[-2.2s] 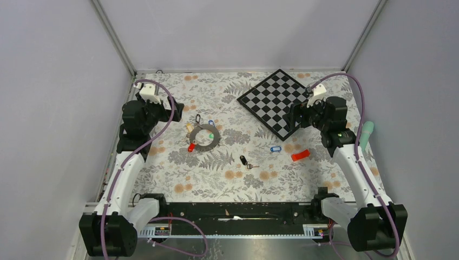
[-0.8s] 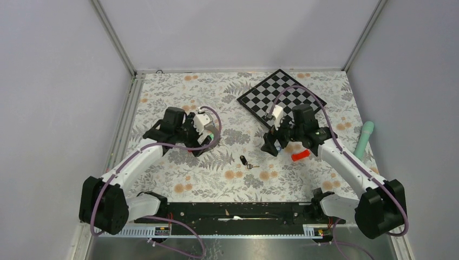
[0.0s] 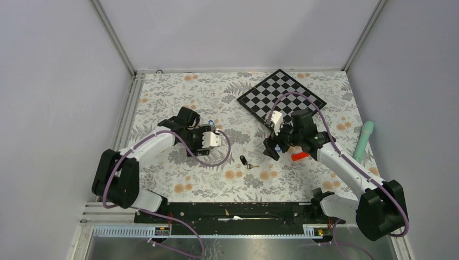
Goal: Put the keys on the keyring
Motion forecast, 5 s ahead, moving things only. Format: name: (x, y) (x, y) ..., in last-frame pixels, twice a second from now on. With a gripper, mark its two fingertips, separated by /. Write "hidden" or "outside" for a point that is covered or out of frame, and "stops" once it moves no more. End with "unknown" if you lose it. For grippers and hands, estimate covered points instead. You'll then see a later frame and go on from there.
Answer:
large metal keyring with coloured tags: (204, 137) (204, 137) (204, 137) (204, 137) (205, 137) (209, 136) (229, 141) (229, 147) (228, 151) (227, 159) (227, 160)
robot's left gripper: (203, 140)/(202, 154) (220, 138)/(217, 146) (222, 144)/(220, 150) (221, 142)/(219, 148) (219, 145)/(218, 147) (220, 141)/(220, 141) (229, 132)/(229, 133) (230, 136)/(230, 136) (241, 144)/(241, 144) (242, 165)/(242, 167) (241, 150)/(242, 160)
robot's right gripper: (264, 152)/(273, 137) (265, 152)/(275, 136) (265, 151)/(275, 136) (266, 151)/(275, 136) (266, 151)/(275, 136) (265, 152)/(275, 136) (255, 136)/(263, 119) (252, 139)/(258, 124) (260, 143)/(270, 127) (275, 139)/(288, 127) (276, 139)/(289, 128)

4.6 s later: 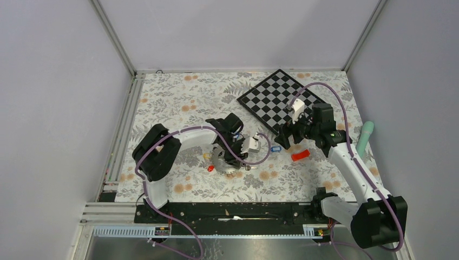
large metal keyring with coloured tags: (227, 160) (227, 159) (227, 159) (227, 159) (227, 158) (227, 158) (227, 159) (229, 157) (233, 153) (240, 152) (243, 152)
robot's left gripper: (240, 162)/(240, 167) (243, 147)/(244, 157) (246, 154)/(247, 163) (244, 154)/(246, 161) (244, 155)/(245, 159) (244, 159)/(244, 160) (243, 159)/(243, 159) (245, 156)/(245, 156) (245, 147)/(245, 147) stops
robot's right gripper: (275, 139)/(288, 127) (277, 139)/(290, 127) (277, 139)/(290, 128) (277, 139)/(290, 128) (277, 139)/(290, 128) (277, 140)/(290, 128) (276, 140)/(289, 129) (272, 147)/(282, 134) (259, 149)/(263, 137) (250, 145)/(252, 134) (248, 146)/(249, 137)

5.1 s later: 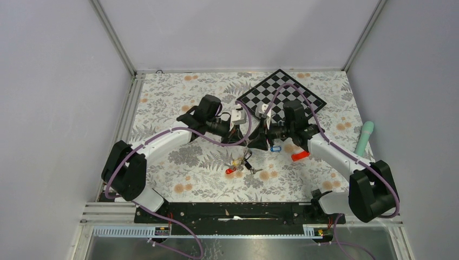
large metal keyring with coloured tags: (243, 152) (242, 153) (244, 151) (249, 151) (251, 152) (252, 153) (252, 153) (252, 152) (250, 148) (252, 146) (255, 149)
robot's left gripper: (246, 144)/(246, 144) (245, 144)/(245, 144) (246, 142)/(246, 144) (246, 132)/(245, 143) (249, 131)/(249, 138) (253, 135)/(252, 141) (253, 138)/(253, 140) (252, 137)/(252, 137) (252, 133)/(252, 133) stops
robot's right gripper: (247, 146)/(248, 138) (247, 144)/(248, 143) (249, 141)/(249, 141) (251, 136)/(251, 136) (253, 139)/(253, 139) (253, 140)/(253, 140) (253, 140)/(253, 140) (254, 140)/(255, 137) (255, 139)/(258, 130) (254, 137)/(255, 132) (253, 134)/(253, 134)

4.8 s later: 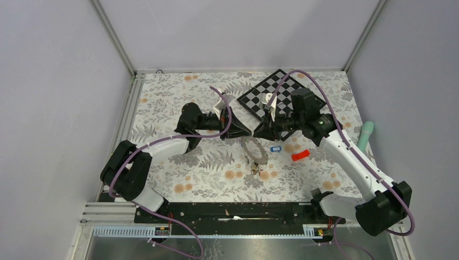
robot's right gripper: (253, 135)/(254, 132) (256, 135)/(256, 135) (261, 133)/(261, 133) (261, 134)/(261, 134) (261, 134)/(261, 134) (261, 135)/(261, 135) (262, 132)/(264, 127) (259, 138)/(259, 133) (258, 136)/(258, 136) (260, 138)/(260, 138) (263, 137)/(263, 137)

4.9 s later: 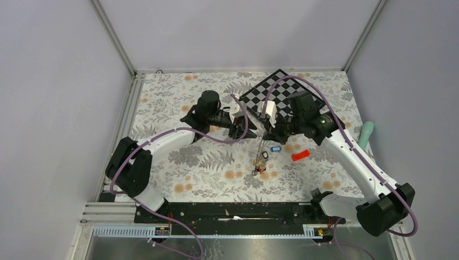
robot's left gripper: (258, 129)/(257, 136) (260, 135)/(258, 141) (263, 136)/(262, 140) (262, 137)/(262, 139) (262, 139)/(262, 139) (256, 137)/(256, 137) (256, 139)/(256, 139) (256, 138)/(256, 138) (257, 138)/(257, 138) (257, 138)/(257, 139) (257, 130)/(256, 138)

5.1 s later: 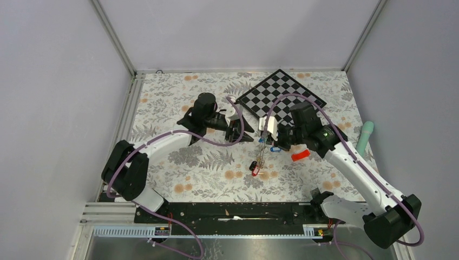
key with blue tag: (275, 149) hidden hidden hidden hidden hidden hidden hidden (253, 154) stops
robot's left gripper: (255, 131)/(254, 139) (251, 134)/(251, 141) (258, 140)/(257, 145) (260, 142)/(259, 148) (261, 145)/(260, 149) (261, 148)/(261, 148) (257, 149)/(257, 149) (258, 145)/(258, 145) stops
robot's right gripper: (266, 142)/(266, 142) (271, 145)/(271, 145) (269, 145)/(269, 145) (263, 146)/(263, 146) (262, 148)/(262, 148) (262, 147)/(262, 147) (261, 143)/(262, 138) (260, 148)/(261, 141) stops

